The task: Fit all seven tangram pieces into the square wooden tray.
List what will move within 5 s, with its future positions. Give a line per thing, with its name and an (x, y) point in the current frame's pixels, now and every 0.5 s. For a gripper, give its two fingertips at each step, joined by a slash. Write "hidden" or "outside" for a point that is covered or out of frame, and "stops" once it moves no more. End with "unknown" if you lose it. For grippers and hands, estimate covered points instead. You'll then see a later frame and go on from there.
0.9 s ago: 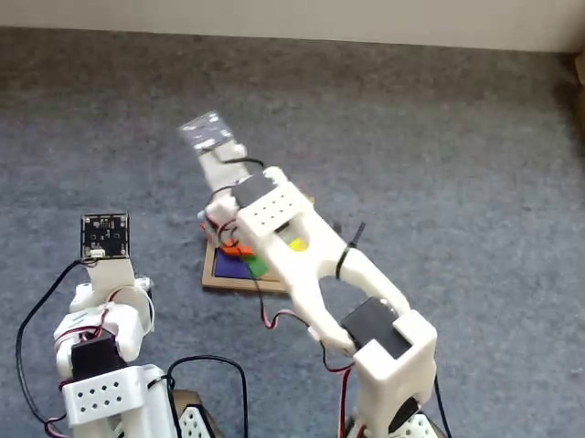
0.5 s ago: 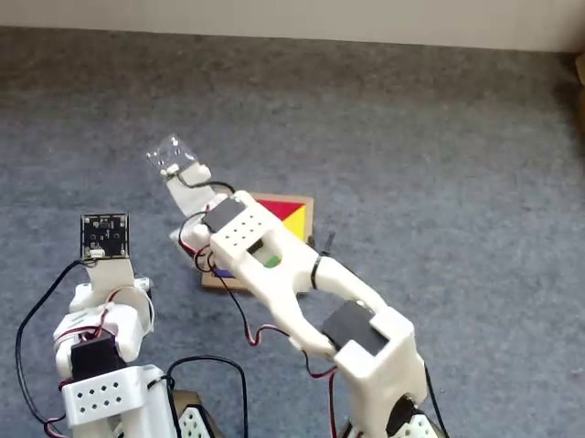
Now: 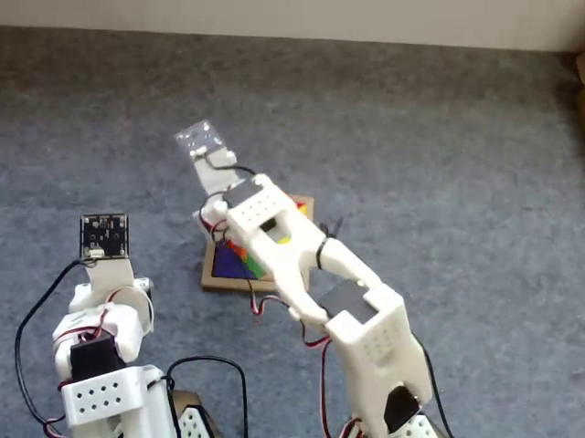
left gripper: (133, 288)/(142, 288) (133, 288)/(142, 288) (133, 288)/(142, 288) (128, 290)/(136, 289) (127, 290)/(135, 289) (127, 290)/(135, 289) (127, 290)/(135, 289) (127, 290)/(135, 289) (125, 292)/(133, 291) (125, 300)/(134, 299) (165, 308)/(174, 309)
right gripper: (229, 241)/(244, 228) (229, 237)/(245, 225) (235, 230)/(257, 217) (236, 233)/(261, 220) (237, 236)/(263, 223) (247, 232)/(275, 218) (266, 232)/(298, 217) (312, 255)/(356, 239) (340, 266)/(388, 257) (358, 265)/(407, 266) (374, 262)/(419, 267)

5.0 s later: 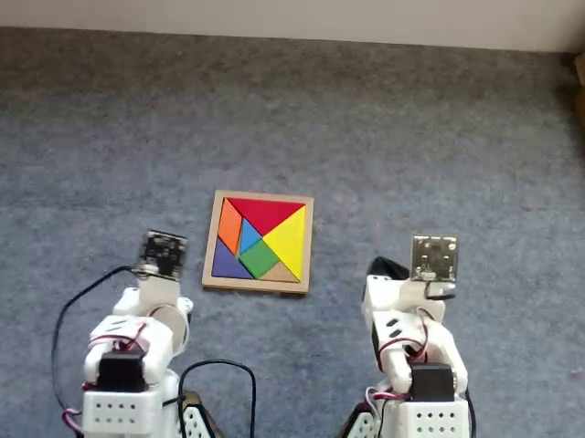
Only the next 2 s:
right gripper: (374, 262)/(419, 267) (390, 301)/(406, 302) (393, 308)/(404, 309) stops

